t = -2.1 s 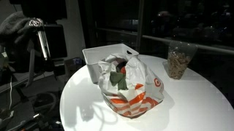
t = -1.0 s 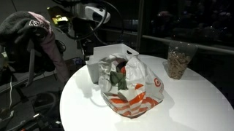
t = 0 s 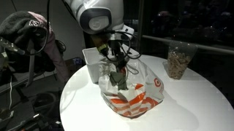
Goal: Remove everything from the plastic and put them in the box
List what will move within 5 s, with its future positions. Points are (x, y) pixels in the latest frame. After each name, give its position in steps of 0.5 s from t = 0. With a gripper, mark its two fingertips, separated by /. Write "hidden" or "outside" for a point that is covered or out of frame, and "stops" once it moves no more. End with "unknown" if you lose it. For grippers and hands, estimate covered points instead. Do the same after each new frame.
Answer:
black bowl: (120, 74) (123, 79) (124, 81) (124, 82) (121, 76) (114, 64) (103, 52) (94, 44) (91, 39) (89, 34) (97, 36)
orange plush vegetable with green leaves: (120, 78) (123, 79) (123, 81) (123, 82) (115, 83) (109, 75) (99, 65) (92, 57) (91, 51) (90, 40) (100, 40)
gripper: (120, 65)/(114, 55) (128, 72)/(121, 63) (126, 75)/(118, 68) (127, 77)/(123, 74) (120, 72)/(119, 72) (114, 59)/(114, 58) (99, 45)/(99, 44) (87, 36)/(87, 34) (84, 35)/(83, 34) (80, 32)/(79, 32) (89, 36)/(88, 37)

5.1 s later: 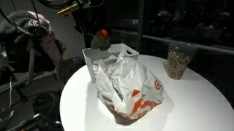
black bowl: (98, 36) (100, 47) (102, 57) (99, 64) stops
orange plush vegetable with green leaves: (101, 40) (102, 49) (103, 57) hidden hidden hidden hidden hidden hidden hidden hidden
purple patterned cloth: (120, 92) (120, 92) (120, 92) (120, 92) (120, 92) (120, 92) (120, 92) (120, 91) (119, 87) stops
gripper: (90, 38)/(89, 38) (94, 49)/(93, 49) (95, 58)/(93, 58) (96, 50)/(90, 51) (103, 39)/(93, 39) (107, 49)/(99, 44) (106, 67)/(101, 58) (115, 71)/(111, 61) (117, 78)/(113, 66) (109, 78)/(105, 66) (117, 83)/(112, 72)

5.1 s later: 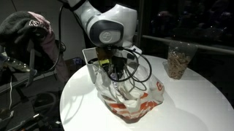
white and red plastic bag: (129, 91) (130, 91) (130, 92) (130, 91) (130, 90) (131, 85) (131, 81) (130, 78) (129, 79) (130, 84) (130, 85)
purple patterned cloth: (119, 87) (120, 87) (122, 90) (121, 88) (121, 86) (122, 77) (119, 62) (114, 45) (107, 32) (102, 33) (100, 36)
gripper: (119, 85)/(114, 74) (127, 93)/(123, 80) (131, 95)/(129, 87) (128, 91)/(128, 90) (126, 85)/(126, 85) (128, 70)/(127, 70) (130, 31)/(130, 31) outside outside (97, 4)/(97, 4) (96, 13)/(96, 13)

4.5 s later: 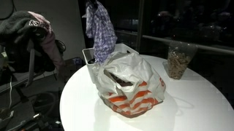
purple patterned cloth: (101, 33) (100, 36) (92, 31) (84, 26) (96, 33) (106, 42) (107, 52) (103, 61) stops
gripper: (98, 6)/(97, 6) (96, 11)/(95, 11) outside outside (106, 6)/(105, 6) (110, 17)/(110, 17) (111, 47)/(110, 47) (104, 58)/(102, 56) (108, 56)/(103, 51) (110, 64)/(105, 57) (122, 73)/(116, 65)

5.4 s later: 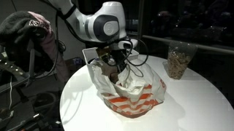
white and red plastic bag: (129, 87) (129, 87) (129, 87) (129, 86) (128, 85) (129, 87) (130, 90) (130, 91) (131, 91) (130, 91) (126, 91)
gripper: (125, 80)/(119, 72) (118, 86)/(113, 78) (114, 88)/(111, 79) (124, 85)/(120, 76) (126, 79)/(121, 71) (122, 83)/(117, 74) (119, 89)/(115, 80) (123, 91)/(119, 83) (122, 89)/(120, 86) (121, 89)/(121, 88) (116, 91)/(116, 91)

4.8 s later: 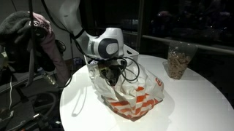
white and red plastic bag: (128, 91) (124, 91) (124, 89) (124, 83) (121, 85) (118, 83) (116, 80) (115, 80) (114, 80) (114, 76) (115, 73)
pink cloth: (117, 92) (117, 94) (116, 90) (116, 81) (106, 80) (97, 77) (93, 73) (91, 73) (87, 74) (86, 66) (93, 53)
brown plush toy: hidden (113, 82) (112, 76) (112, 67) (110, 65) (101, 60) hidden hidden hidden (88, 45) (92, 28)
gripper: (119, 90)/(119, 90) (113, 90)/(113, 90) (116, 83)/(116, 83) (114, 69)/(114, 69) (104, 66)/(104, 66) (88, 66)/(88, 66) (89, 48)/(89, 48) (91, 45)/(91, 45) (80, 59)/(80, 59) (77, 48)/(77, 48) (85, 35)/(84, 35)

